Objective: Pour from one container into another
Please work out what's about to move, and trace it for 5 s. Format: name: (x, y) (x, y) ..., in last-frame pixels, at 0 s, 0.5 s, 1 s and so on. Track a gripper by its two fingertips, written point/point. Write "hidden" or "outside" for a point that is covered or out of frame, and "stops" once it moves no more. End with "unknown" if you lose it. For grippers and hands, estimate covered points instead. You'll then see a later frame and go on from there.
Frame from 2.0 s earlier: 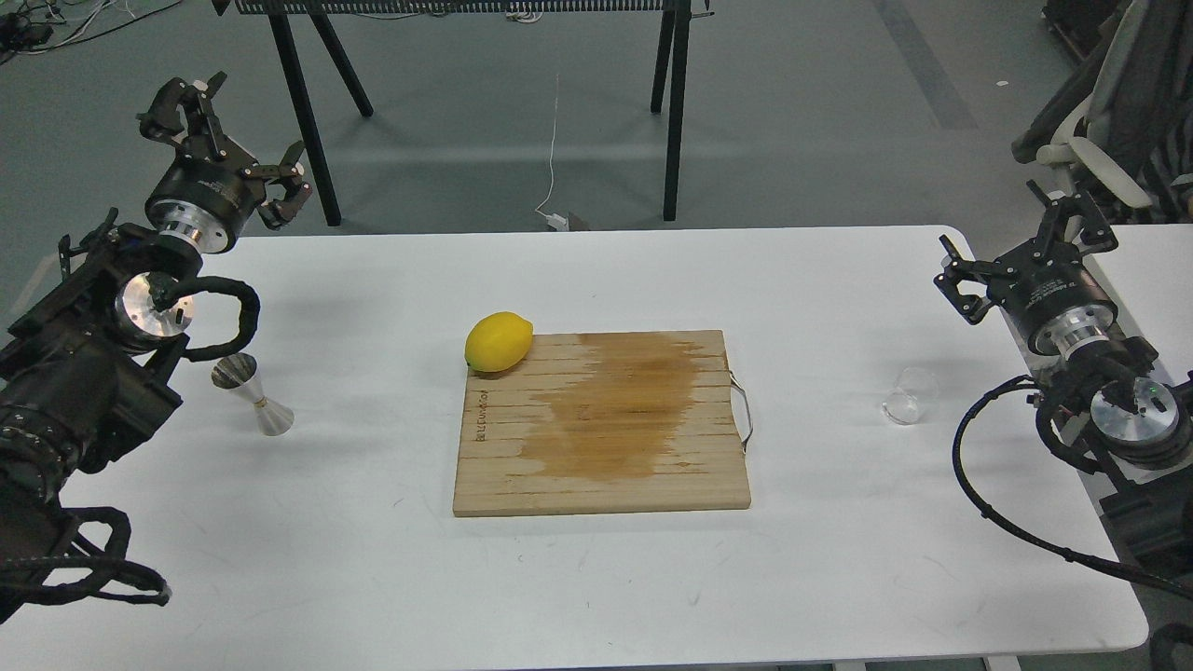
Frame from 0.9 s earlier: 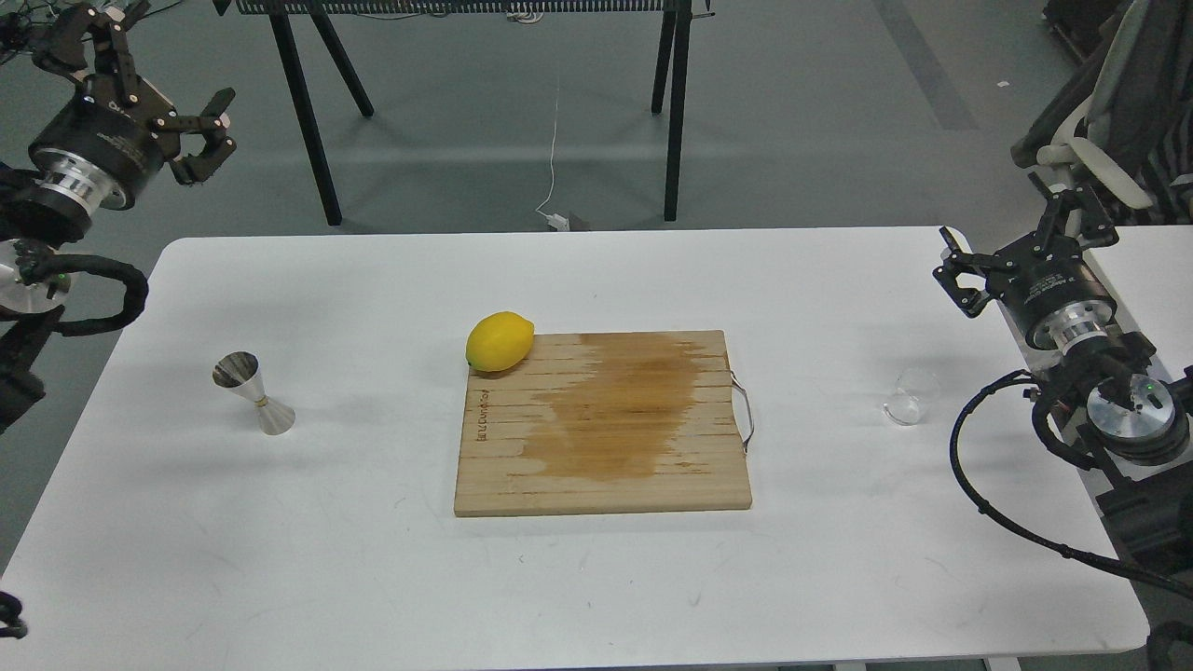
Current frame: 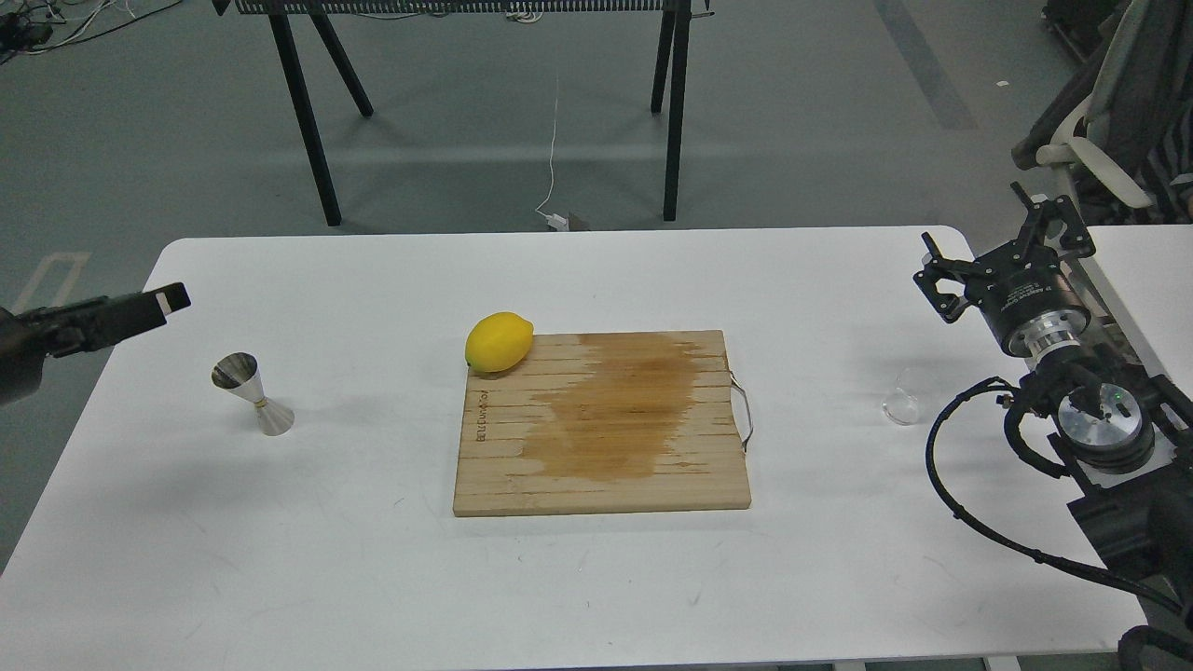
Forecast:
steel jigger: (254, 393) (254, 393) (254, 393) (254, 393) (254, 393) (249, 392) (243, 389) (258, 382) (383, 347) (508, 313) (632, 313)
robot's left gripper: (180, 292)/(109, 302) (236, 401)/(162, 380) (277, 418)/(206, 406) (287, 407)/(218, 402) (293, 405)/(230, 404) (272, 398)/(227, 399) (268, 391)/(255, 391) (264, 381)/(264, 381) (260, 268)/(260, 268) (480, 236)/(480, 236) (657, 321)/(657, 321)
robot's right gripper: (1016, 184)/(932, 229) (1014, 178)/(930, 222) (1016, 181)/(931, 223) (1010, 180)/(926, 222) (1011, 182)/(926, 224) (1005, 184)/(921, 226) (1003, 185)/(919, 227) (1005, 184)/(920, 225) (1009, 160)/(923, 203) (1020, 171)/(935, 213) (1036, 169)/(951, 212)

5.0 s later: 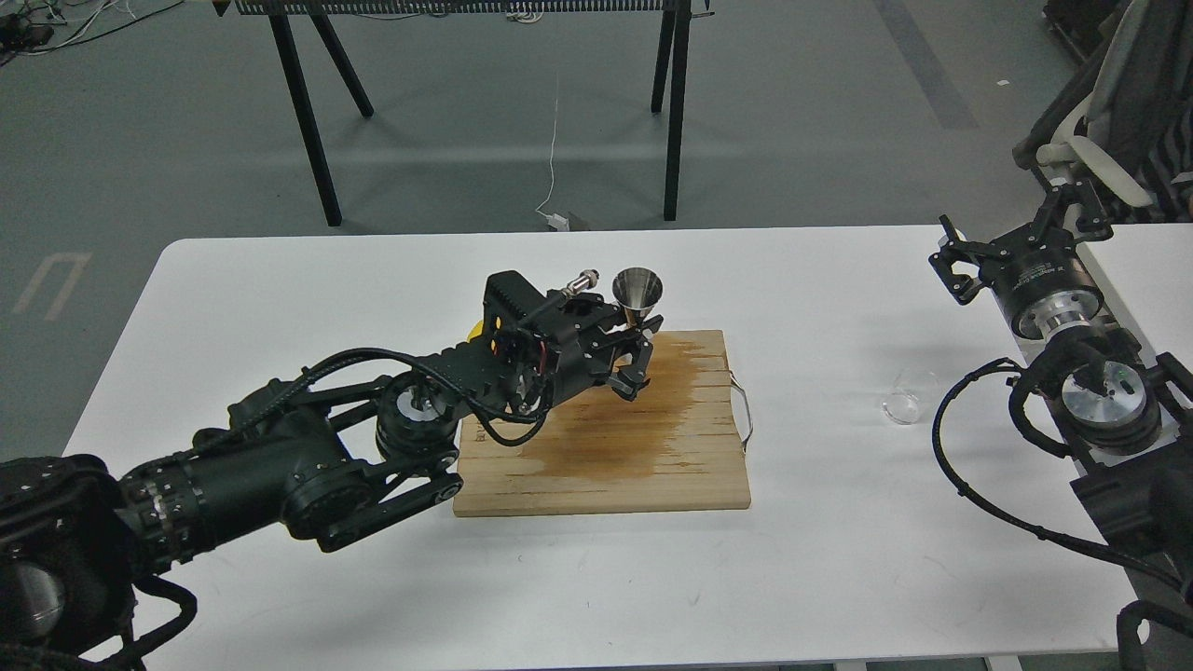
steel jigger: (636, 315) (680, 400) (647, 390) (641, 388) (632, 393) stops
robot's left gripper: (659, 324)/(659, 324) (693, 405)/(693, 405) (660, 395)/(658, 393) (662, 399)/(640, 378) (672, 420)/(622, 372) (677, 425)/(625, 374) (668, 418)/(617, 367) (630, 422)/(578, 373) (506, 357)/(446, 324) (355, 199)/(322, 246) (240, 96)/(281, 174)
robot's right gripper: (1036, 169)/(951, 212) (1035, 168)/(949, 212) (1035, 168)/(949, 211) (1033, 165)/(948, 209) (1032, 163)/(946, 207) (1031, 163)/(945, 207) (1031, 164)/(945, 208) (1029, 165)/(943, 209) (1024, 160)/(939, 205) (1008, 159)/(925, 206) (1029, 124)/(944, 182)

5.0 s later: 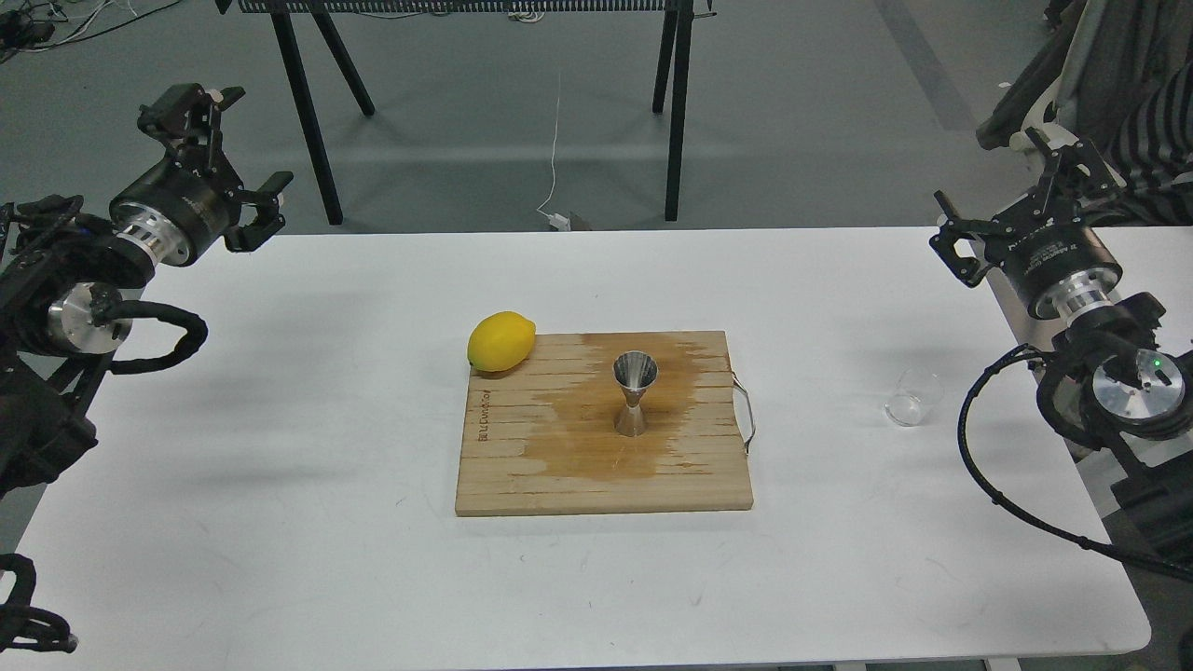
small clear glass cup: (910, 397) (910, 397) (910, 397) (910, 397) (910, 397) (910, 397) (888, 372) (860, 338) (826, 305) (739, 299) (681, 304)
robot's left gripper: (239, 95)/(282, 173) (235, 88)/(284, 166) (236, 78)/(285, 157) (225, 73)/(275, 153) (205, 65)/(257, 146) (194, 60)/(247, 142) (181, 56)/(235, 139) (180, 55)/(234, 138) (175, 52)/(229, 135) (171, 46)/(227, 130) (172, 41)/(229, 126)
robot's right gripper: (1030, 127)/(945, 184) (1109, 270)/(1006, 302) (1053, 394)/(963, 401) (988, 401)/(909, 409) (955, 391)/(880, 401) (942, 390)/(877, 400) (897, 391)/(884, 394) (876, 353)/(867, 355) (826, 298)/(817, 302) (735, 292)/(727, 299) (673, 295)/(667, 304)

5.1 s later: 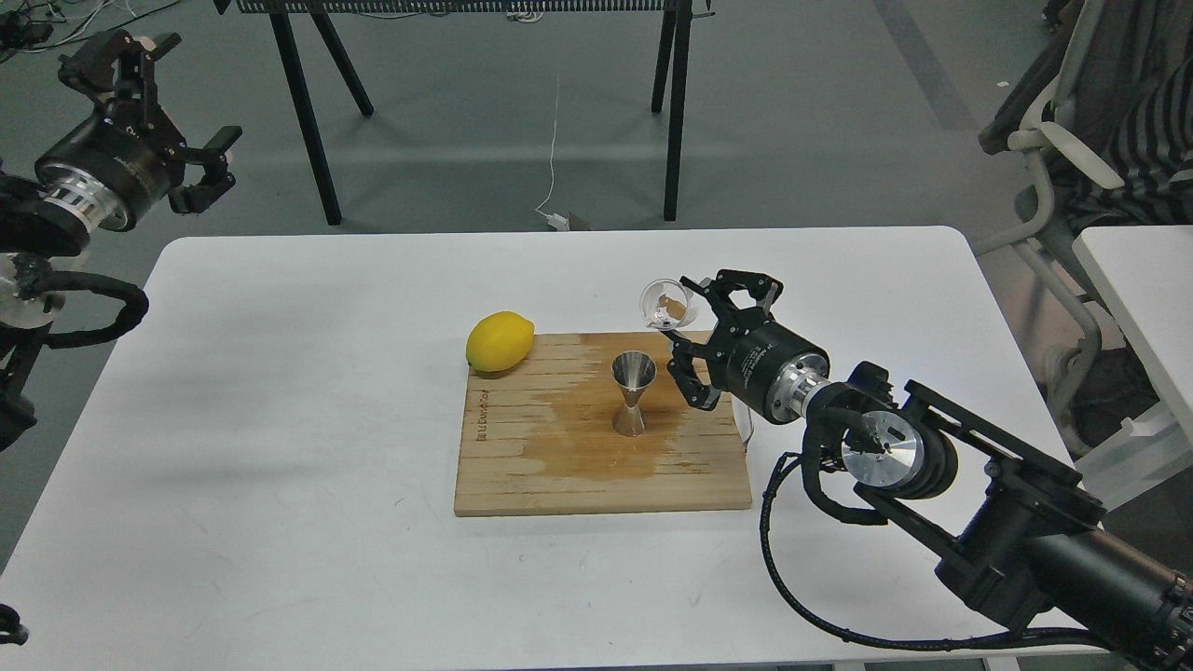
small clear glass cup: (669, 306) (669, 311) (657, 313) (649, 308) (650, 309) (646, 308) (648, 309) (646, 317) (644, 311) (637, 312) (628, 315)
robot's left gripper: (174, 40)/(230, 124) (179, 33)/(235, 118) (176, 29)/(232, 115) (176, 25)/(233, 111) (166, 18)/(225, 105) (165, 13)/(223, 101) stops
robot's right gripper: (675, 293)/(670, 302) (674, 295)/(670, 304) (669, 285)/(668, 295) (652, 286)/(652, 296) (656, 291)/(657, 300) (646, 283)/(648, 293) (650, 282)/(652, 292) (646, 290)/(648, 299) (645, 285)/(648, 294) (633, 288)/(636, 297) (626, 288)/(630, 296)

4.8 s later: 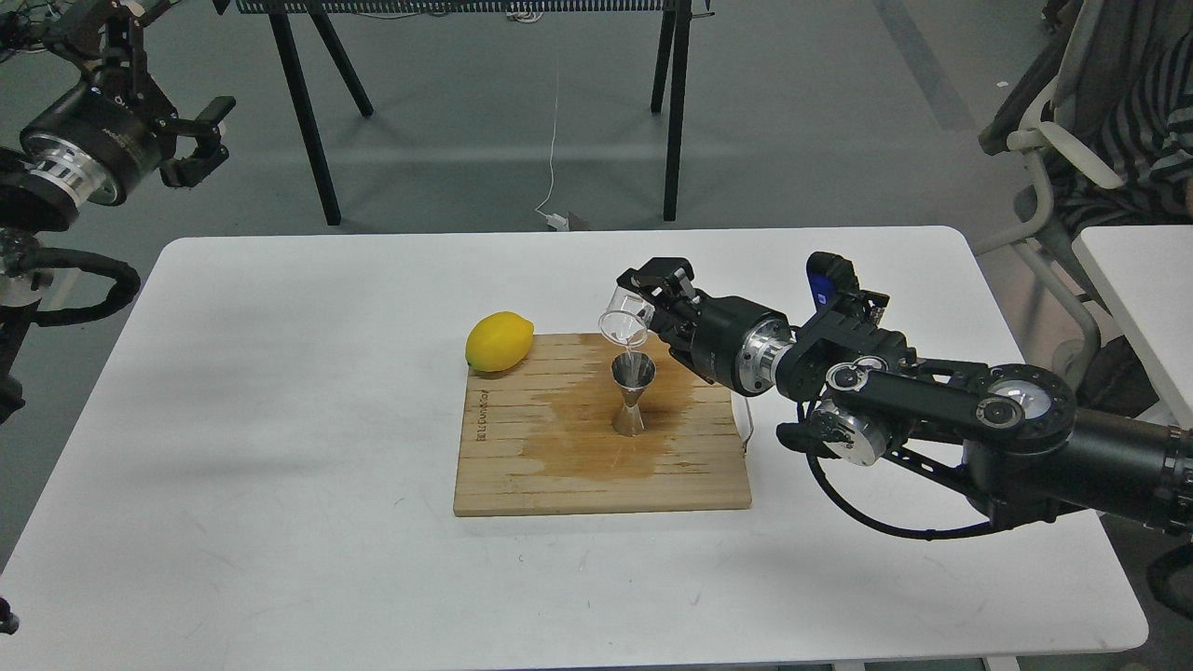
small clear glass cup: (628, 317) (626, 313) (630, 311) (634, 313) (640, 312) (638, 310) (634, 306) (639, 303) (707, 234) (867, 239) (927, 298)
robot's left gripper: (163, 6)/(222, 95) (162, 1)/(222, 91) outside/(222, 88) outside/(216, 85) outside/(214, 84) outside/(211, 82) outside/(208, 80) outside/(204, 78) outside/(207, 78) outside/(203, 69) outside/(200, 57)
robot's right gripper: (627, 289)/(631, 298) (626, 286)/(631, 294) (629, 285)/(634, 293) (628, 288)/(633, 296) (639, 283)/(644, 291) (635, 284)/(640, 291) (628, 277)/(634, 284) (631, 275)/(637, 282) (698, 213)/(700, 223) (888, 217)/(878, 223) (929, 305)/(917, 307)

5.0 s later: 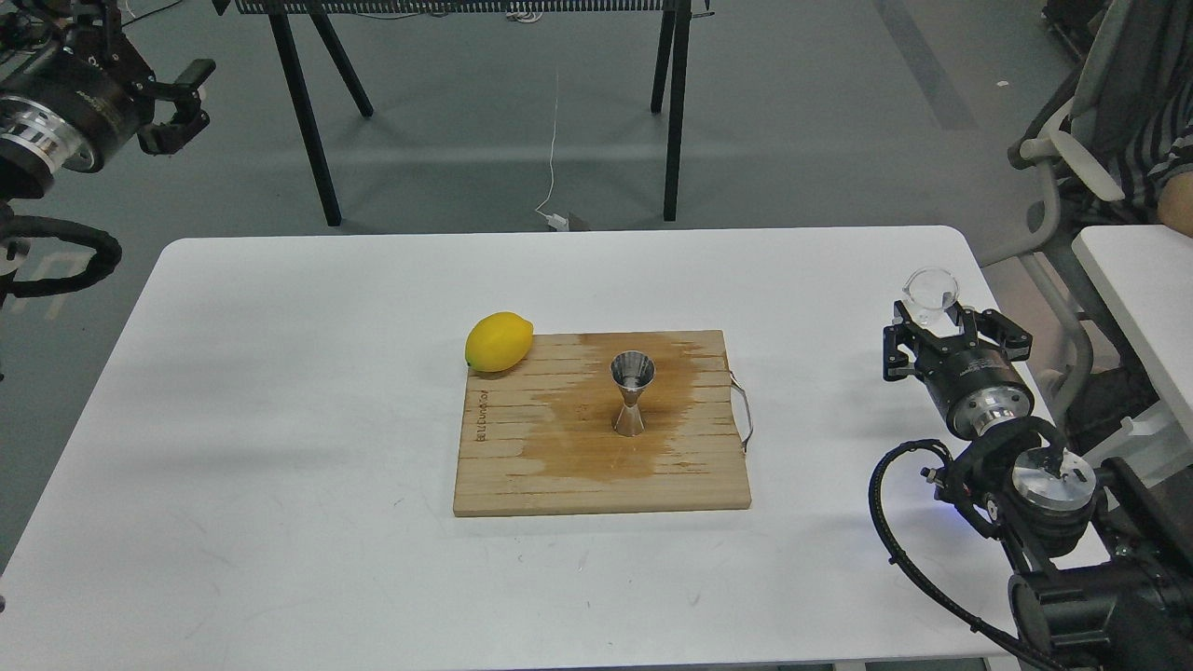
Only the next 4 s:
small clear glass cup: (928, 300) (932, 378) (923, 404) stops
robot's left gripper: outside/(200, 57) outside/(199, 56) outside/(200, 54) outside/(196, 48) outside/(195, 48) outside/(194, 45) outside/(173, 25) outside/(183, 41) (195, 63)/(258, 139)
robot's right gripper: (929, 309)/(917, 310) (935, 379)/(924, 379) (927, 405)/(914, 404) (924, 409)/(898, 407) (950, 416)/(879, 410) (954, 406)/(881, 400) (1023, 370)/(941, 365) (983, 132)/(895, 163) (993, 126)/(907, 172)

